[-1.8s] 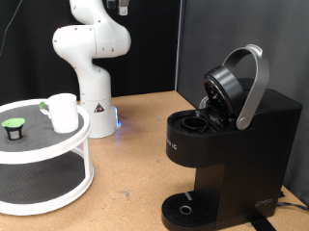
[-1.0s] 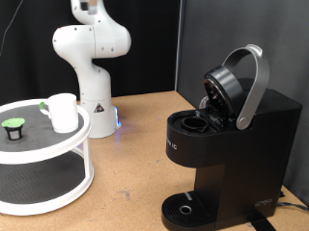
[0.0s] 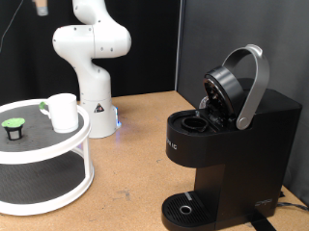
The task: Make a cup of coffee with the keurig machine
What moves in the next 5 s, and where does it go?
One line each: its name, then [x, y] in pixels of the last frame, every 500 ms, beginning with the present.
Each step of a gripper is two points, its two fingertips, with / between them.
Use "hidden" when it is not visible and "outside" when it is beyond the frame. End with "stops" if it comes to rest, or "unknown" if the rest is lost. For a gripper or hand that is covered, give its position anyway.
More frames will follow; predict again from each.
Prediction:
white robot gripper: [42, 15]/[41, 10] [22, 15]/[21, 10] [1, 15]/[0, 11] [5, 46]/[3, 39] [7, 66]/[5, 57] [15, 84]/[8, 76] [24, 102]/[12, 94] [28, 105]/[5, 100] [22, 110]/[0, 103] [27, 117]/[2, 110] [26, 122]/[4, 114]

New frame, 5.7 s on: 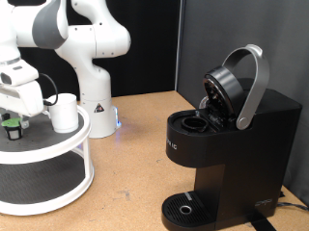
black coffee pod with green top: [13, 129] [11, 127] [8, 109] [15, 99] [33, 86] [50, 82] [73, 81] [103, 66] [122, 59] [144, 59] [168, 62]
white robot gripper: [24, 128]/[6, 120] [22, 125]/[8, 118] [18, 106]/[5, 100] [23, 95]/[12, 89] [37, 80]/[30, 77] [51, 77]/[46, 75] [75, 74]/[70, 72] [103, 61]/[99, 61] [123, 55]/[118, 55] [147, 56]/[141, 55] [172, 59]/[166, 58]

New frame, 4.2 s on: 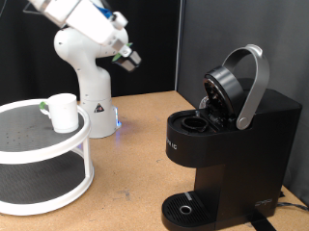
black coffee pod with green top: [127, 58] [155, 60] [171, 65] [177, 74] [178, 87] [185, 99] [193, 110] [195, 114] [195, 115] [193, 116] [192, 118]
white robot gripper: [128, 54]/[124, 54] [159, 57]/[153, 56] [175, 62]/[169, 60] [182, 71]/[174, 69] [184, 88]/[176, 82] [192, 99]/[184, 93] [200, 111]/[191, 104] [203, 115]/[194, 108] [202, 116]/[194, 109] [201, 117]/[192, 110] [201, 118]/[191, 110]

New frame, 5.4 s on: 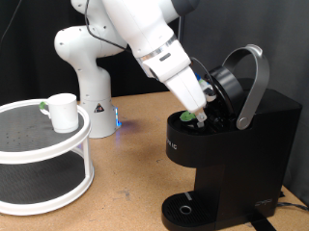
black coffee pod with green top: [192, 119] [192, 119] [192, 119] [192, 119] [192, 119] [192, 119] [193, 120] [195, 126] stops
white robot gripper: [203, 120]/[190, 108] [204, 115]/[191, 102] [203, 103]/[196, 98] [203, 105]/[199, 103] [204, 109]/[201, 107] [207, 107]/[204, 106] [205, 109]/[203, 107] [202, 115]/[200, 113] [202, 114]/[199, 112] [192, 101]/[190, 99] [177, 80]/[174, 79]

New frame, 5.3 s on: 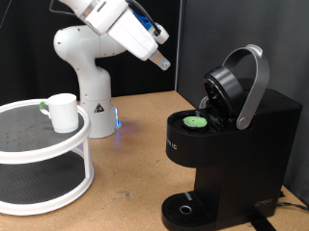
black Keurig lid with silver handle: [236, 88] [236, 88] [236, 88] [236, 88] [236, 88] [236, 88] [236, 88] [236, 88] [234, 87] [228, 88] [217, 94]
white robot gripper: [168, 68]/[165, 66] [191, 58]/[183, 55] [230, 45]/[209, 40] [245, 28]/[221, 24] [262, 14]/[234, 11] [281, 22]/[254, 19] [279, 36]/[266, 34] [273, 47]/[268, 46] [262, 49]/[257, 48] [248, 47]/[243, 46] [224, 62]/[220, 61]

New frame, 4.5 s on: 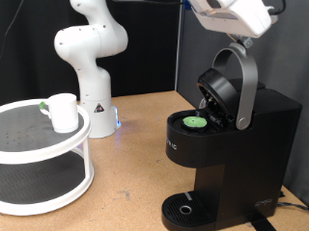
black Keurig lid with silver handle: [228, 88] [217, 94] [210, 102] [208, 109] [207, 113] stops
white robot gripper: [248, 47]/[243, 46] [224, 62]/[220, 61] [200, 73]/[196, 72] [190, 86]/[186, 85] [182, 97]/[179, 96] [182, 101]/[178, 100] [189, 86]/[186, 85] [188, 79]/[185, 77] [176, 77]/[178, 75] [164, 72]/[167, 69] [150, 64]/[153, 60]

